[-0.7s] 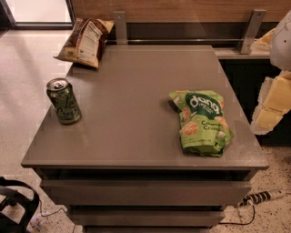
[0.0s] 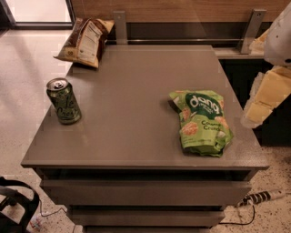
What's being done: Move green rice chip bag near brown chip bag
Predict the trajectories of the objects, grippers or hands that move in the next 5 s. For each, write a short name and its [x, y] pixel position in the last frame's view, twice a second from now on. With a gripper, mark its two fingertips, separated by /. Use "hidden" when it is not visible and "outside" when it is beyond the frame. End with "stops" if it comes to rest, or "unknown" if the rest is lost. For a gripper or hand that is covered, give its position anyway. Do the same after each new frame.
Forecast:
green rice chip bag: [203, 122] [203, 122] [203, 122] [203, 122] [203, 122] [203, 122] [202, 122] [203, 122] [203, 122] [205, 111] [209, 93]
robot gripper: [247, 126]/[246, 112] [217, 124]/[219, 111] [199, 126]/[206, 114] [189, 131]/[200, 118] [178, 136]/[193, 122] [181, 134]/[192, 124] [183, 132]/[190, 126] [183, 132]/[190, 126] [184, 132]/[190, 127] [186, 120]/[193, 114] [191, 103]/[196, 97]

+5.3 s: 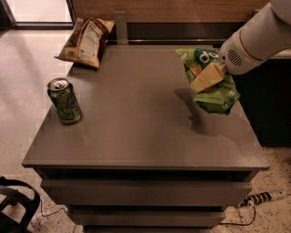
green rice chip bag: [210, 80] [205, 49] [198, 24] [191, 20] [183, 16] [173, 14] [157, 18] [145, 22] [135, 25] [129, 27] [128, 28]
robot gripper: [193, 89]/[199, 84] [190, 59]/[195, 54] [182, 31]/[187, 26] [174, 27]/[180, 22] [167, 23]/[173, 18] [157, 22]/[163, 18] [143, 27]/[149, 23] [132, 32]/[138, 28] [123, 35]/[129, 31] [118, 37]/[124, 33] [116, 37]/[122, 33]

